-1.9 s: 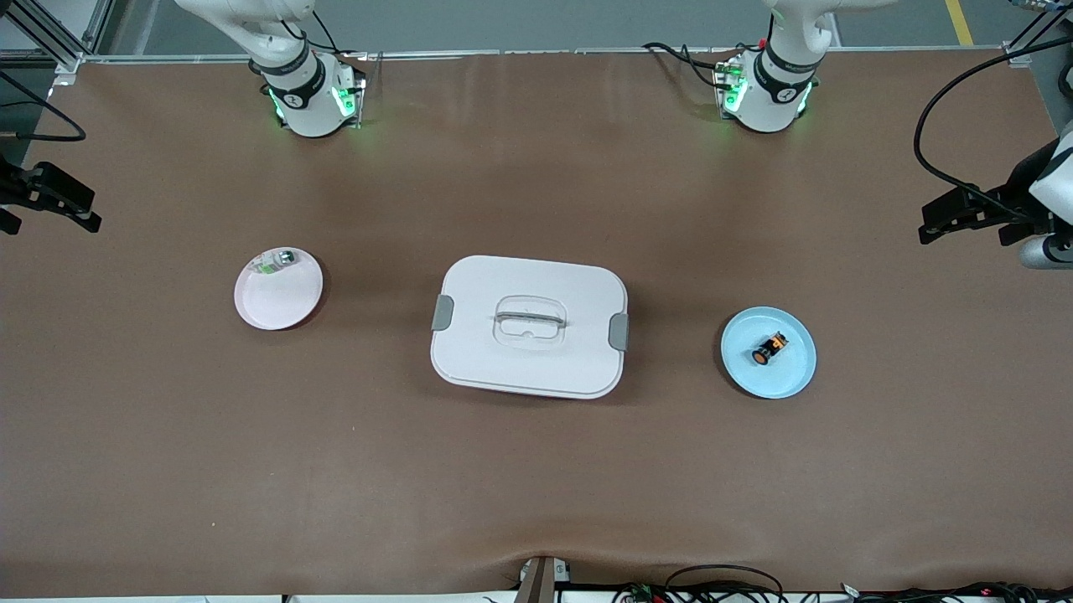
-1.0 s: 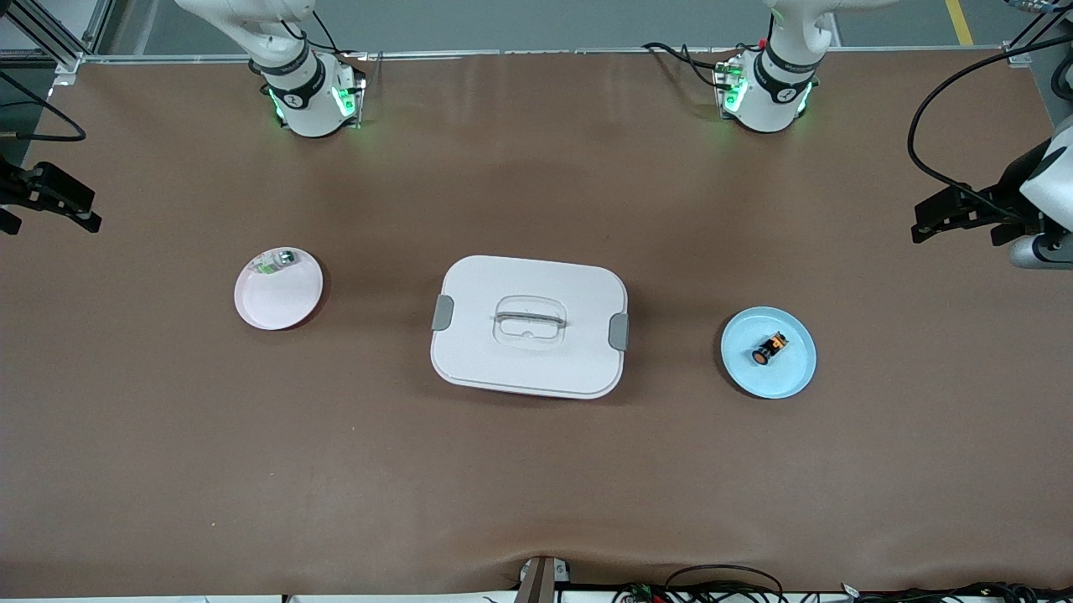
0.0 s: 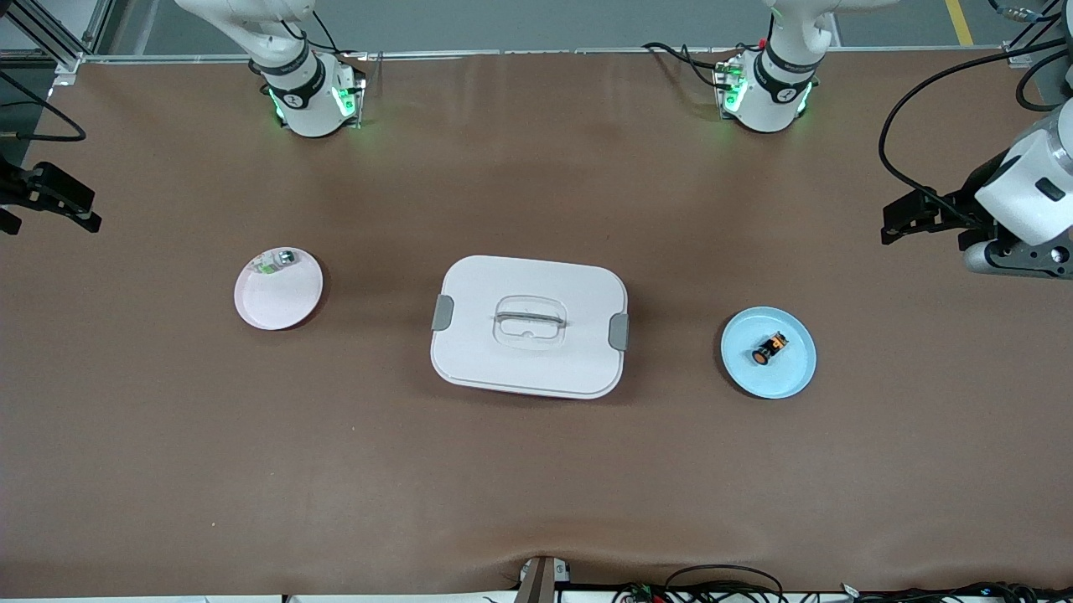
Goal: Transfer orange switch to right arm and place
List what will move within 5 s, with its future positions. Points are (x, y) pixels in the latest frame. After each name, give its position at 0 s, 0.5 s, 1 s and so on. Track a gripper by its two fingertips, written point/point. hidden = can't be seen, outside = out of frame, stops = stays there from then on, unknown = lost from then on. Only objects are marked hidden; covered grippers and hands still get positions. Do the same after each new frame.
robot's left gripper: (886, 238)/(957, 244) (872, 246)/(941, 251) (824, 257)/(887, 264) (784, 281)/(841, 288) (749, 298)/(800, 305) (755, 319)/(803, 331) (771, 342)/(815, 334) (766, 359)/(803, 340) (768, 364)/(801, 342) (762, 361)/(794, 338) (758, 359)/(790, 336)

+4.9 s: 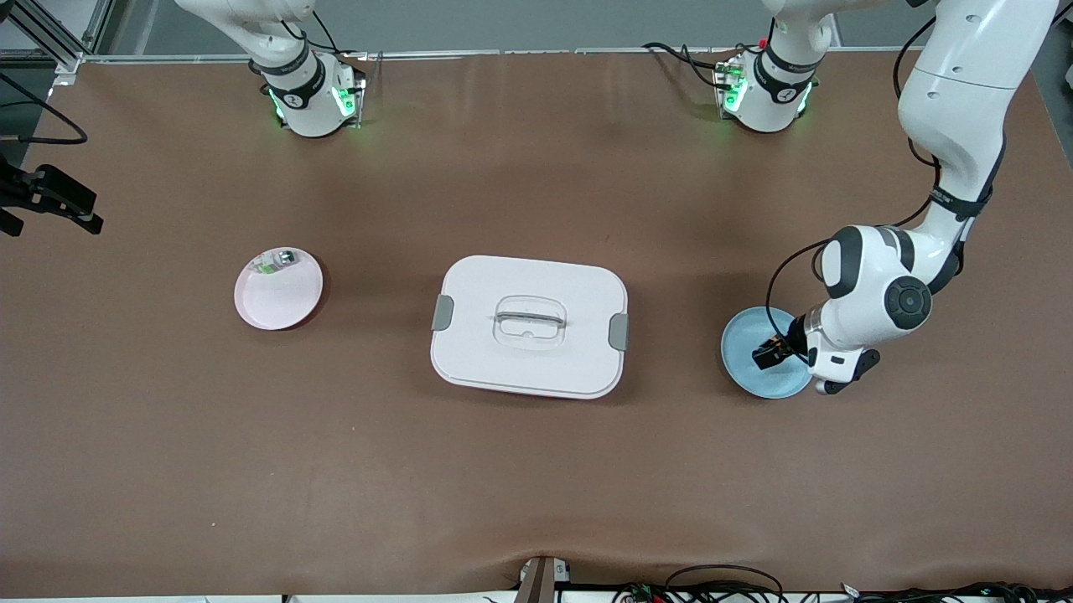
orange and black switch: (770, 348) (767, 351) (764, 354) (759, 357) (720, 350) (662, 328) (598, 301) (548, 278) (509, 258) (479, 242) (471, 241)
robot's left gripper: (759, 359)/(790, 336) (755, 359)/(787, 336) (756, 357)/(781, 339) (749, 366)/(775, 350) (716, 360)/(743, 342) (631, 336)/(658, 315) (575, 308)/(600, 284) (524, 301)/(549, 276) (479, 276)/(502, 249) (462, 263)/(486, 236) (448, 263)/(469, 232)
robot's right gripper: (23, 230)/(97, 228) (23, 230)/(97, 228) (23, 230)/(97, 228) (23, 230)/(97, 228) (23, 230)/(97, 228) (30, 230)/(104, 228) (106, 203)/(177, 193) (241, 166)/(306, 158) (323, 183)/(377, 177) (377, 193)/(415, 185) (439, 190)/(477, 175)

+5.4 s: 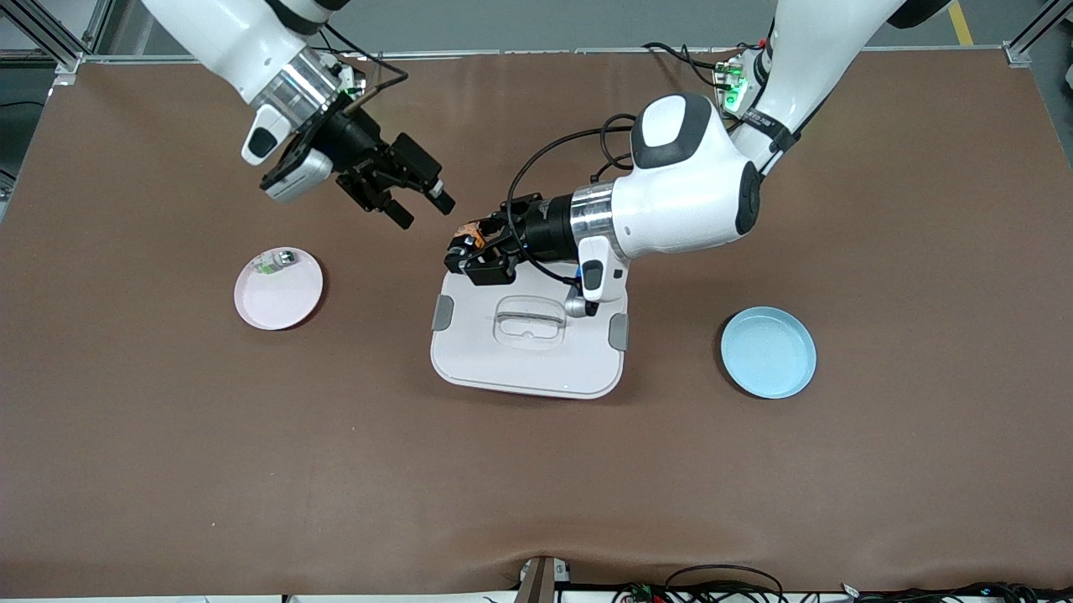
orange and black switch: (464, 240) (460, 236) (458, 236) (458, 239) (460, 242) (462, 246) (462, 250) (446, 257) (392, 251) (322, 253) (251, 254)
robot's left gripper: (448, 264)/(468, 231) (442, 258)/(462, 224) (438, 254)/(459, 222) (440, 257)/(460, 225) (441, 259)/(461, 226) (441, 260)/(461, 227) (444, 266)/(466, 229) (462, 284)/(488, 241) (591, 342)/(615, 300) (660, 342)/(706, 319) (761, 339)/(821, 330)
robot's right gripper: (412, 224)/(451, 211) (427, 238)/(467, 229) (435, 235)/(475, 226) (437, 236)/(480, 228) (444, 236)/(480, 230) (459, 235)/(478, 231) (461, 240)/(480, 236) (454, 242)/(473, 239) (386, 237)/(408, 229) (289, 257)/(310, 241) (212, 260)/(228, 240)

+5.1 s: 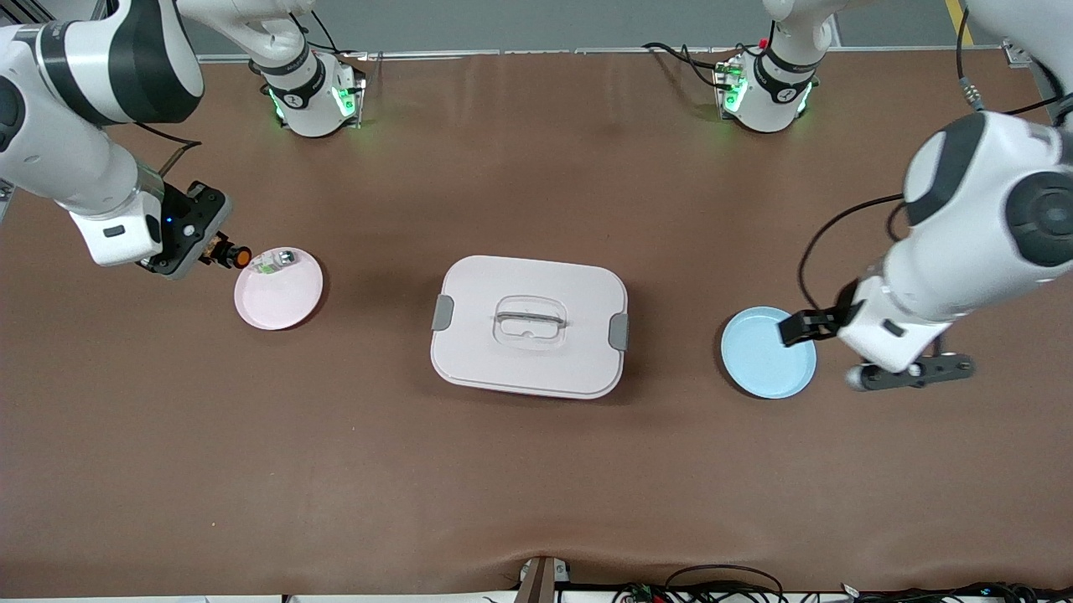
orange and black switch: (231, 255) (226, 271) (217, 280) (239, 288) (252, 292) (263, 295) (272, 296) stops
robot's left gripper: (788, 340)/(848, 332) (857, 318)/(926, 308) (916, 270)/(989, 264) (906, 238)/(981, 234) (898, 231)/(971, 229) (896, 223)/(968, 221) stops
robot's right gripper: (206, 259)/(221, 238) (202, 280)/(214, 259) (192, 289)/(203, 270) (219, 296)/(229, 277) (233, 300)/(241, 281) (246, 306)/(253, 287) (254, 305)/(260, 287) (260, 303)/(266, 285) (256, 301)/(262, 284) (262, 305)/(268, 288) (253, 319)/(266, 287)

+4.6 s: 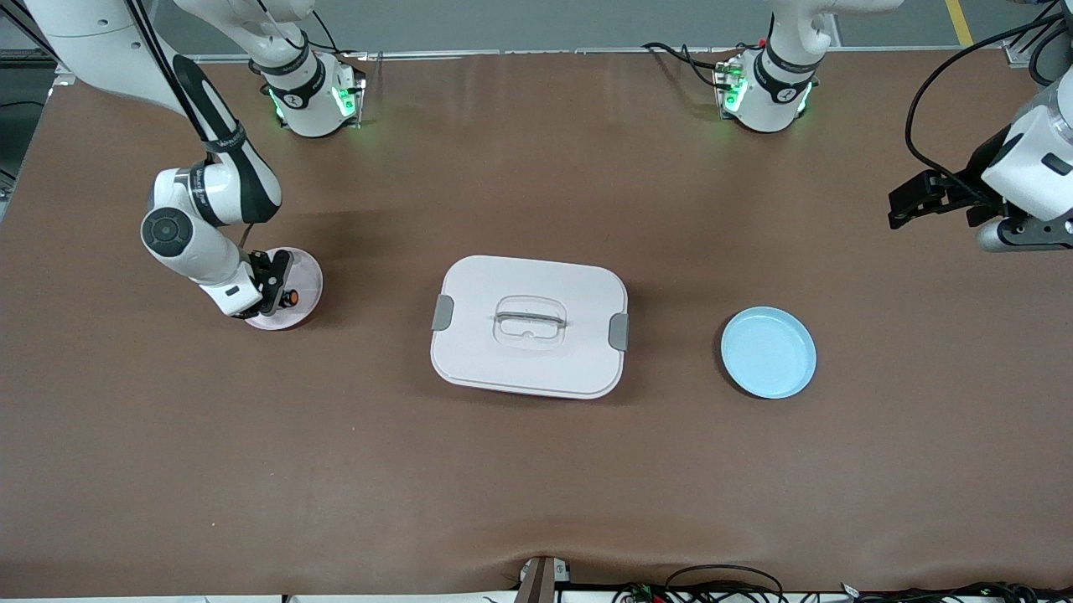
robot's right gripper: (263, 306)/(269, 289) (250, 321)/(264, 285) (244, 327)/(260, 288) (238, 331)/(257, 292) (232, 328)/(264, 296) (226, 322)/(270, 304) (224, 316)/(270, 314) (201, 313)/(249, 315) (178, 317)/(229, 320) (150, 313)/(203, 318) (126, 300)/(183, 306)

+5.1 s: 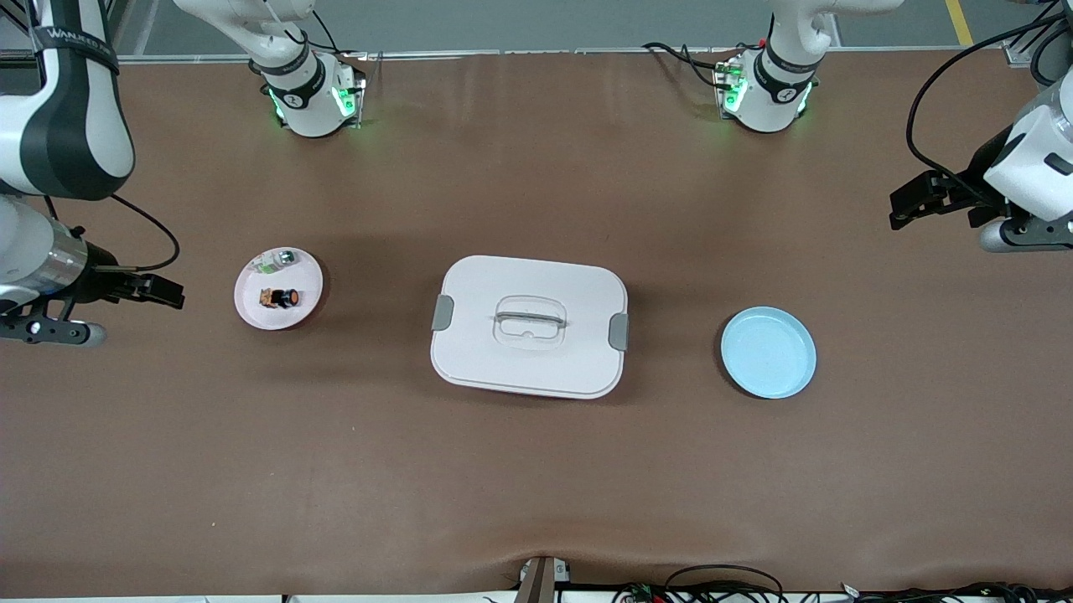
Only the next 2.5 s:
robot's right gripper: (119, 297)/(178, 302) (95, 275)/(158, 280) (81, 246)/(145, 252) (67, 237)/(133, 239) (40, 233)/(109, 237) (48, 226)/(117, 228)

